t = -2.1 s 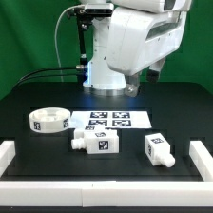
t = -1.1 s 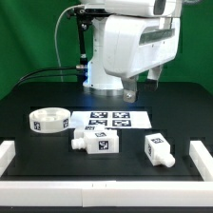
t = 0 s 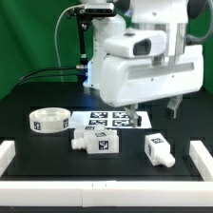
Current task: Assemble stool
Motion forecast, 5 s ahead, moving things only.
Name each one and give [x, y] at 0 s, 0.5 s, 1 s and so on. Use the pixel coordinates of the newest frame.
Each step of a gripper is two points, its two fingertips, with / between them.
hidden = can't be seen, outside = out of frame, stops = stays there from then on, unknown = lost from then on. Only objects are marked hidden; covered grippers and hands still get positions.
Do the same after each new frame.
white stool leg: [159, 150] [159, 150] [160, 144] [160, 138] [161, 132] [164, 126] [165, 125] stops
gripper: [137, 123]/[165, 116] [143, 149]/[170, 141] [147, 154]/[168, 148] [152, 144]/[166, 141] [155, 134]/[169, 132] [158, 124]/[173, 123] [161, 125]/[176, 124] [159, 126]/[173, 125] [145, 117]/[172, 114] [140, 113]/[168, 110] [126, 114]/[152, 109]

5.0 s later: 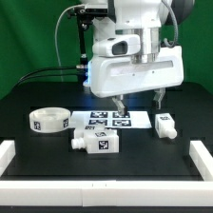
round white stool seat: [50, 120] [50, 120] [50, 120] [50, 120] [50, 120] [50, 120] [50, 120] [50, 120] [50, 120] [50, 120] [59, 112]
gripper: [126, 114]/[152, 109] [111, 113]/[136, 107] [88, 111]/[111, 105] [74, 109]/[94, 102] [70, 110]/[90, 102] [64, 111]/[82, 103] [41, 116]/[56, 106] [35, 123]/[50, 112] [35, 131]/[50, 119] [38, 128]/[46, 122] [38, 112]/[48, 106]

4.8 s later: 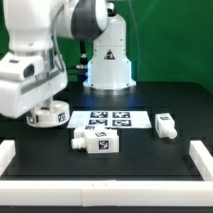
round white stool seat: [48, 114] [74, 108] [74, 112] [100, 125] [114, 133] [125, 142] [154, 153] [159, 158] [177, 167] [176, 169] [175, 170]
gripper: [34, 123]/[42, 118] [55, 113]/[66, 109] [57, 118]/[68, 113] [77, 130]/[91, 125] [91, 139]/[106, 134] [99, 148]/[115, 143] [130, 161]/[145, 157] [132, 159]/[148, 156] [146, 171]/[163, 168] [147, 173]/[165, 171] [140, 175]/[171, 171]

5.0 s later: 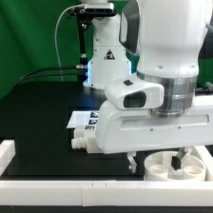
gripper: [140, 175]/[171, 171] [130, 152]/[168, 149] [126, 151]/[157, 143] [123, 148]/[151, 139] [127, 130]/[156, 123] [135, 125]/[165, 119] [144, 113]/[174, 109] [146, 115]/[175, 113] [153, 121]/[181, 119] [155, 132]/[182, 130] [161, 132]/[175, 130]

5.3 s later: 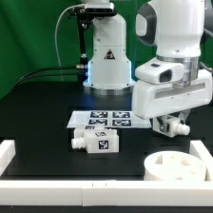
white stool leg: [170, 126] [170, 127] [168, 127] [166, 129] stops
gripper: [168, 131]/[179, 128] [174, 132]/[178, 127] [174, 133]/[172, 128] [177, 132]/[166, 128] [175, 129]/[161, 128] [180, 131]/[153, 128] [183, 120]/[157, 113] [183, 121]/[162, 114] [171, 121]/[167, 114] [163, 120]/[176, 115] [158, 120]/[183, 117]

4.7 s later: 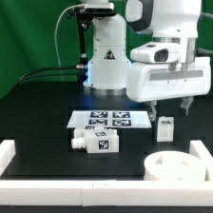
white stool leg: [165, 129] [165, 129] [165, 129] [165, 129] [165, 129] [165, 129] [165, 129] [166, 121] [167, 111] [170, 109] [177, 105]
gripper: [157, 120]/[179, 116] [154, 121]/[183, 119] [155, 124]/[187, 126] [150, 121]/[182, 123] [150, 129]/[181, 128] [152, 127]/[182, 128] [151, 127]/[181, 130] [153, 129]/[175, 133] [156, 112]/[171, 112] [161, 110]/[178, 109] [167, 108]/[185, 106]

